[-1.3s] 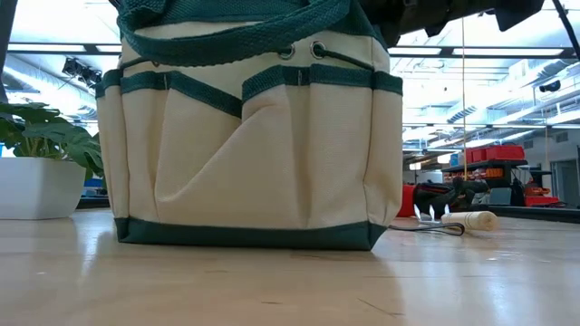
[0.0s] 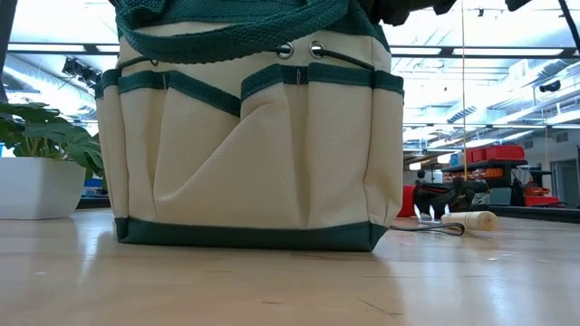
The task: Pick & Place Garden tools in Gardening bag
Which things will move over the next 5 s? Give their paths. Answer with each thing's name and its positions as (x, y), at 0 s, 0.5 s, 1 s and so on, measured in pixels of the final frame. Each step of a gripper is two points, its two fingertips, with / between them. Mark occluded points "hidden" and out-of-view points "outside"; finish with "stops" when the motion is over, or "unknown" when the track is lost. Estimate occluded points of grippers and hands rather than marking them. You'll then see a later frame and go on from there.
black glove with red cuff: (437, 197) (437, 197) (437, 197) (437, 197) (437, 197) (437, 197) (437, 197) (436, 199) (436, 200) (435, 193) (425, 174)
robot's left gripper: (262, 157)/(273, 156) (262, 157)/(273, 156) (262, 157)/(274, 156) (263, 157)/(274, 156) (263, 157)/(274, 156) (263, 157)/(274, 156) (264, 157)/(275, 156) (264, 157)/(275, 156) (264, 157)/(275, 156) (264, 157)/(275, 156) (278, 151)/(287, 147)
robot's right gripper: outside/(279, 23) outside/(310, 11) (364, 37)/(367, 51) (400, 112)/(407, 113) (420, 139)/(427, 134) (429, 153)/(435, 147) (439, 177)/(439, 170) (440, 190)/(439, 184) (446, 212)/(445, 208) (447, 203)/(447, 203) (430, 168)/(430, 168)

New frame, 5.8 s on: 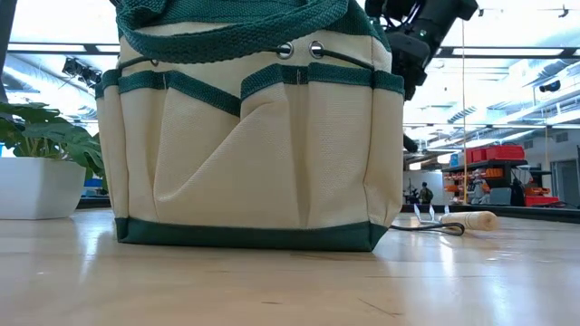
robot's left gripper: (313, 110)/(316, 96) (317, 99)/(317, 83) (325, 75)/(323, 57) (329, 65)/(326, 35) (334, 58)/(334, 29) (334, 46)/(335, 41) (330, 44)/(331, 38) (300, 18)/(299, 12) outside outside outside
robot's right gripper: (373, 119)/(373, 119) (356, 102)/(356, 102) (353, 90)/(353, 90) (337, 63)/(337, 63) (326, 61)/(326, 61) (326, 59)/(326, 59) (330, 57)/(330, 63) (339, 62)/(339, 69) (339, 62)/(338, 69) (336, 59)/(336, 66) (336, 59)/(335, 65)

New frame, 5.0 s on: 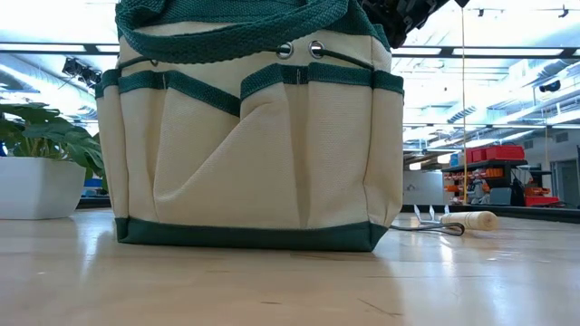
cream and green gardening bag: (250, 123) (250, 123) (250, 123) (251, 123) (251, 123) (251, 124) (232, 123) (209, 121) (201, 124) (192, 126) (188, 124)
black glove with red cuff: hidden hidden hidden hidden hidden (213, 18) hidden hidden hidden (165, 32) (169, 36)
robot's left gripper: outside outside outside outside (257, 25)/(249, 13) (258, 62)/(251, 51) (212, 94)/(208, 85) (211, 77)/(208, 68) (189, 122)/(185, 115) (181, 129)/(175, 117) (191, 127)/(181, 101)

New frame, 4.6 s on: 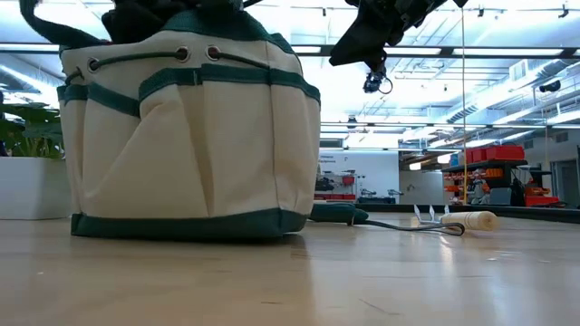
black glove with red cuff: (165, 32) (169, 37) (179, 42) (195, 45) (212, 48) (222, 50) hidden hidden hidden hidden hidden
robot's left gripper: (183, 126)/(176, 111) (190, 127)/(178, 96) (186, 112)/(172, 69) (200, 61)/(185, 11) (208, 59)/(195, 17) (224, 41)/outside (226, 67)/(217, 39) (224, 102)/(220, 90) (238, 58)/(234, 46) (258, 35)/(257, 26) (263, 37)/(262, 29)
robot's right gripper: (332, 53)/(332, 60) (332, 54)/(332, 60) (332, 54)/(332, 60) (334, 56)/(333, 62) (335, 57)/(334, 63) (335, 57)/(334, 63) (335, 57)/(334, 63) (335, 57)/(334, 63) (346, 69)/(346, 76) (396, 94)/(397, 102) (492, 72)/(488, 84)

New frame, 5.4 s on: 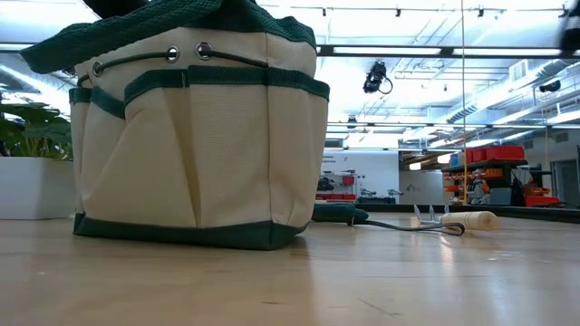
wooden-handled garden tool: hidden hidden hidden hidden hidden hidden hidden hidden (404, 9) (350, 5) (286, 3)
robot's left gripper: (265, 35)/(264, 28) (265, 34)/(264, 28) (266, 34)/(265, 27) (267, 33)/(266, 26) (266, 33)/(266, 26) (266, 33)/(266, 26) (266, 33)/(266, 26) (270, 14)/(271, 7) outside outside outside

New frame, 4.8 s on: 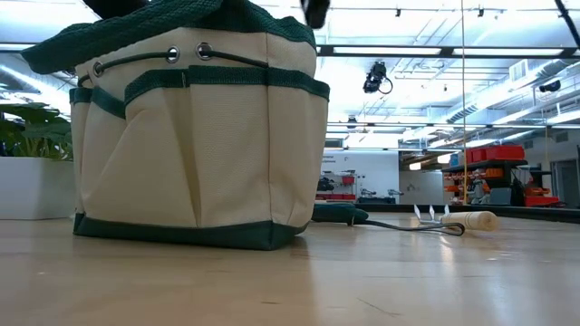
wooden-handled garden tool: (310, 2) (251, 4) hidden hidden hidden hidden hidden hidden hidden hidden hidden
robot's right gripper: outside outside outside outside outside/(167, 13) (160, 2)/(170, 22) outside/(197, 13) (302, 26)/(305, 41) (399, 82)/(405, 93) (447, 155)/(458, 162) (445, 182)/(464, 187)

